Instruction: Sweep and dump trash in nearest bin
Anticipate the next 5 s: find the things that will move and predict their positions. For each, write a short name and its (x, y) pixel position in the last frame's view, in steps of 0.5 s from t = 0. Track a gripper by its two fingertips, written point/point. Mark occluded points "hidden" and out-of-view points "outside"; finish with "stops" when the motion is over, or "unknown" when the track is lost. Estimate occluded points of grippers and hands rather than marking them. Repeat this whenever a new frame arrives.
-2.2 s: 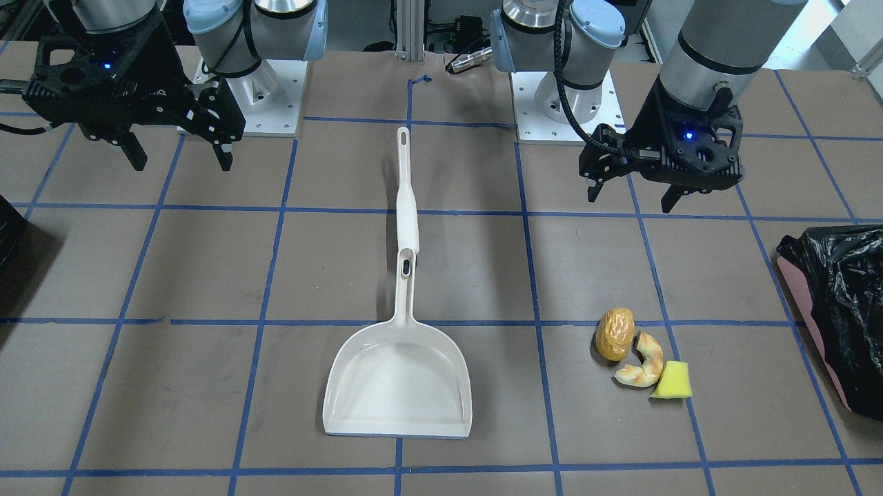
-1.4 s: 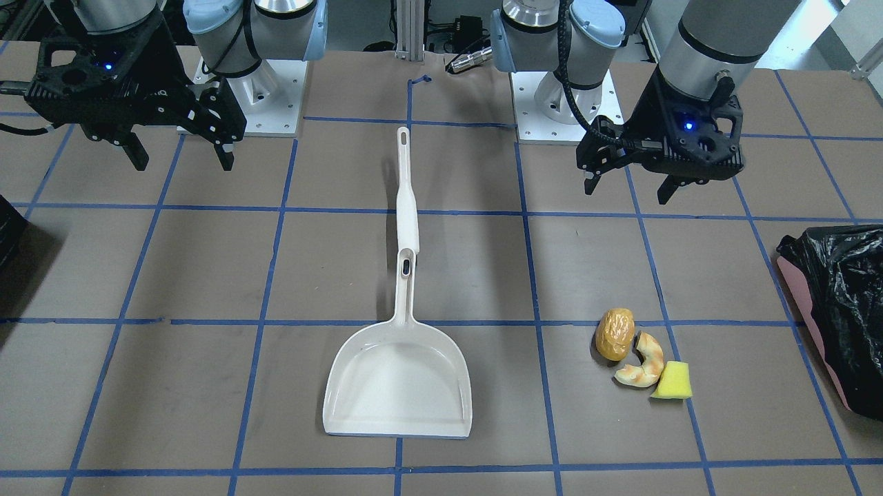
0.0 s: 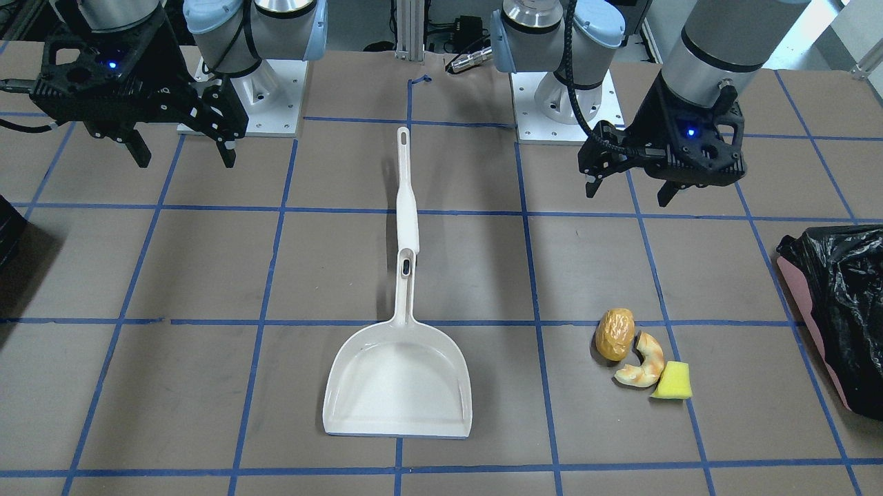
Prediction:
white dustpan: (399, 369) (399, 369) (399, 369) (399, 369) (399, 369) (399, 369) (399, 369) (399, 369) (399, 369) (388, 370) (377, 382)
robot's left gripper: (655, 204)/(590, 196) (669, 222)/(603, 215) (661, 278)/(592, 272) (572, 330)/(504, 324) (480, 338)/(416, 329) (428, 319)/(374, 305) (431, 306)/(382, 289) (428, 297)/(379, 282) (423, 290)/(385, 278) (416, 287)/(390, 278) (412, 289)/(395, 283)
robot's right gripper: (228, 164)/(150, 163) (243, 166)/(168, 165) (303, 162)/(237, 162) (351, 148)/(293, 149) (383, 151)/(335, 153) (403, 151)/(361, 155) (421, 164)/(380, 170) (417, 174)/(381, 178) (419, 174)/(384, 179) (419, 169)/(391, 173) (409, 171)/(397, 173)

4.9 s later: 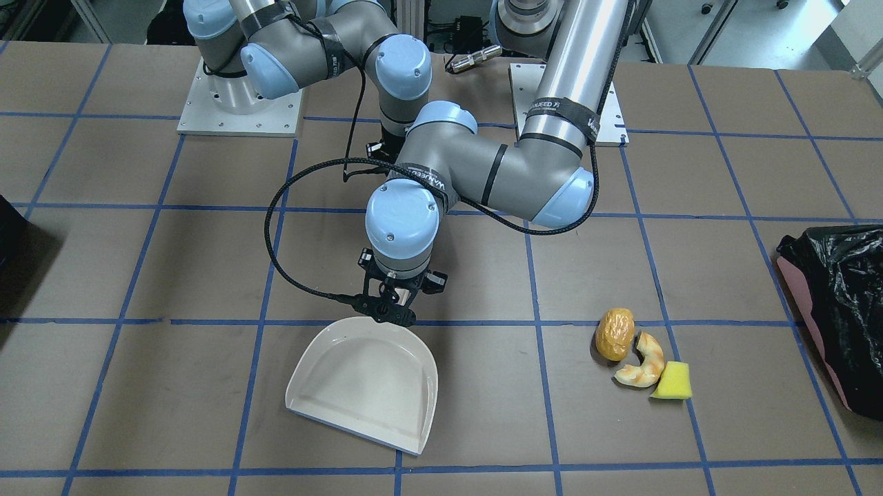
white dustpan: (368, 371) (397, 409) (545, 422) (692, 424) (785, 396) (790, 380) (777, 367) (765, 355) (757, 361) (749, 367) (745, 369)
white hand brush: hidden (411, 207) (410, 209) (411, 217) (418, 246) (454, 265) (495, 281) (535, 297) (555, 306) (575, 316) (594, 321)
robot's left gripper: (411, 287)/(394, 281) (439, 318)/(420, 311) (581, 359)/(560, 350) (746, 350)/(724, 337) (862, 333)/(842, 316) outside outside/(881, 337) (872, 369)/(867, 350) (854, 381)/(849, 362) (840, 385)/(836, 367) (838, 386)/(834, 368)
robot's right gripper: (409, 171)/(397, 172) (409, 171)/(397, 173) (409, 175)/(397, 176) (411, 180)/(398, 181) (420, 201)/(405, 202) (440, 226)/(425, 225) (489, 239)/(474, 237) (543, 245)/(528, 243) (575, 256)/(560, 254) (590, 269)/(576, 267) (599, 273)/(585, 271)

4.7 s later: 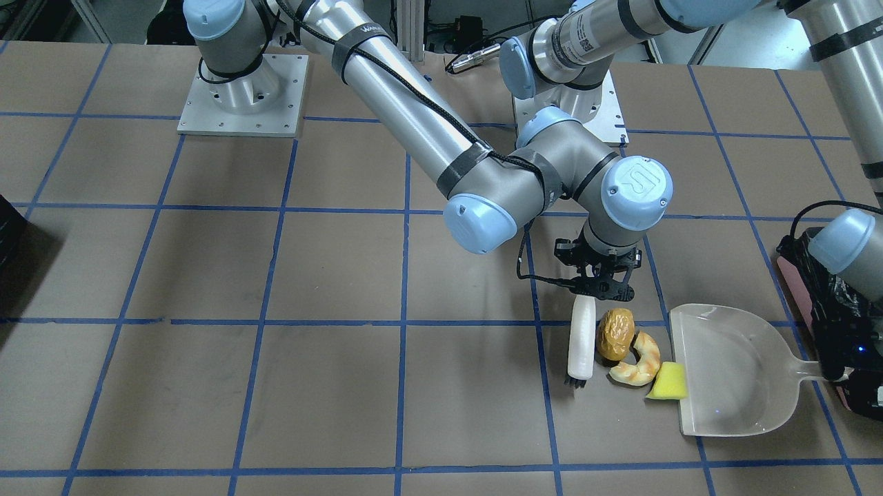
white hand brush: (584, 320) (602, 322) (621, 324) (644, 325) (667, 322) (689, 318) (684, 318) (669, 319) (639, 315) (558, 296) (477, 277)
golden-brown potato: (615, 333) (630, 336) (648, 339) (671, 344) (694, 346) (716, 346) (722, 347) (723, 348) (721, 350) (712, 356) (703, 362)
curved croissant: (639, 362) (645, 365) (658, 369) (681, 378) (698, 383) (711, 386) (714, 387) (713, 386) (713, 388) (716, 396) (719, 404)
yellow sponge piece: (669, 382) (673, 387) (680, 394) (694, 407) (704, 412) (714, 414) (716, 415) (715, 415) (717, 417) (724, 428) (732, 438)
robot's left gripper: (839, 386)/(834, 368) (838, 386)/(833, 368) (835, 383)/(833, 372) (834, 381)/(833, 375) (834, 381)/(832, 375) (834, 381)/(832, 375) (834, 382)/(833, 376) (834, 381)/(832, 376) (815, 381)/(813, 375) (794, 378)/(792, 372) (793, 371)/(790, 365)
robot's right gripper: (593, 272)/(579, 270) (608, 274)/(594, 272) (628, 284)/(613, 282) (653, 281)/(639, 280) (671, 280)/(656, 279) (696, 274)/(681, 274) (711, 268)/(696, 269) (711, 257)/(694, 259) (647, 266)/(630, 265) (528, 262)/(512, 261) (452, 241)/(438, 239)

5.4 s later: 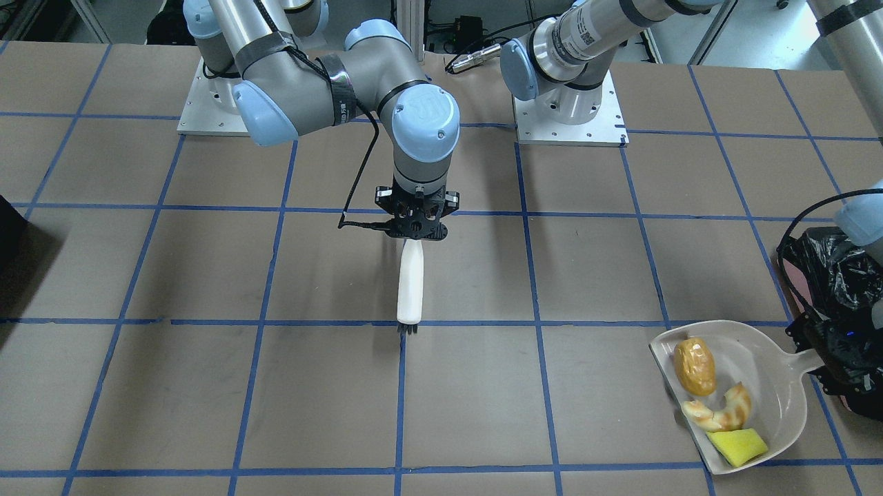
white dustpan: (741, 390) (747, 399) (802, 382) (862, 362) (881, 324) (880, 277) (879, 273) (878, 270) hidden hidden hidden
white hand brush: (411, 262) (409, 242) (407, 235) (406, 229) stops
golden-brown potato: (695, 366) (699, 378) (765, 370) (838, 360) hidden hidden hidden (878, 279) (873, 306) (869, 322) (869, 322)
yellow sponge piece: (738, 446) (752, 459) hidden hidden hidden hidden hidden hidden hidden (880, 354) hidden
robot's left gripper: (793, 369)/(789, 364) (796, 373)/(792, 368) (825, 376)/(820, 371) outside outside outside outside outside outside outside outside
robot's right gripper: (423, 221)/(409, 220) (414, 206)/(401, 205) (416, 197)/(403, 197) (410, 196)/(397, 196) (410, 199)/(396, 198) (422, 199)/(384, 199) (428, 200)/(384, 200) (441, 210)/(393, 211) (413, 242)/(354, 244) (326, 260)/(258, 259) (254, 211)/(178, 205)

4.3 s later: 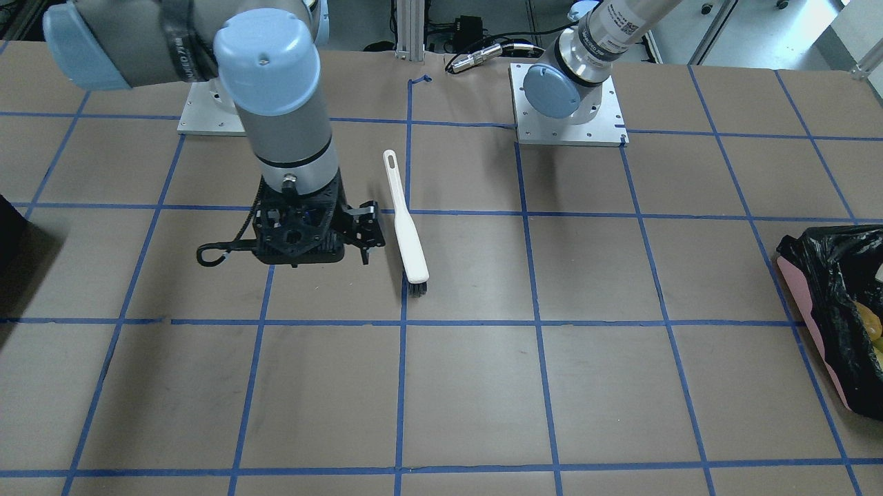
white dustpan: hidden hidden (807, 393) (732, 403) (614, 414) (542, 410) (469, 405) (415, 400) (395, 392) (390, 385) (386, 379)
robot's left gripper: outside outside outside (769, 346)/(761, 343) (623, 355)/(616, 353) (522, 352)/(516, 350) (461, 346)/(455, 345) (434, 341)/(428, 340) (415, 335)/(409, 334) (407, 330)/(401, 329) (401, 322)/(394, 321)
robot's right gripper: (363, 260)/(299, 262) (270, 228)/(197, 222) (251, 191)/(173, 186) (251, 191)/(175, 185) (224, 193)/(144, 182) (246, 188)/(170, 181) (246, 179)/(168, 174) stops

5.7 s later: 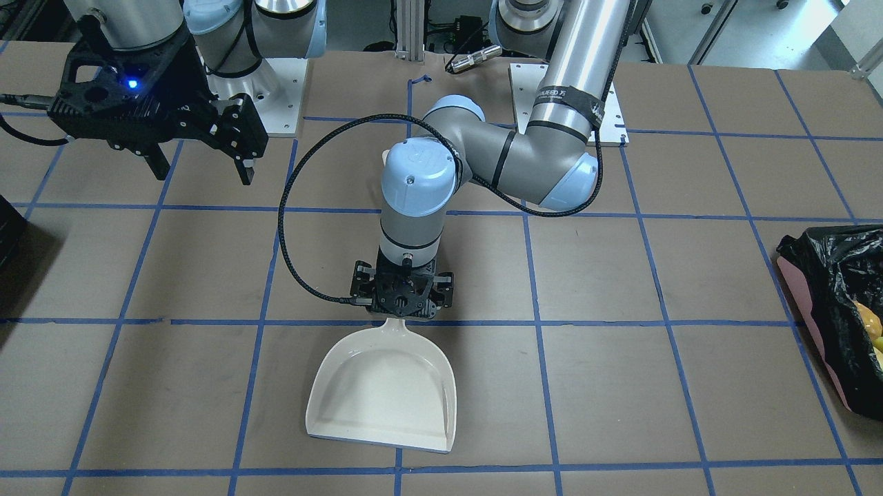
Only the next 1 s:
robot's left gripper: (426, 314)/(372, 308) (493, 332)/(435, 327) (617, 317)/(552, 314)

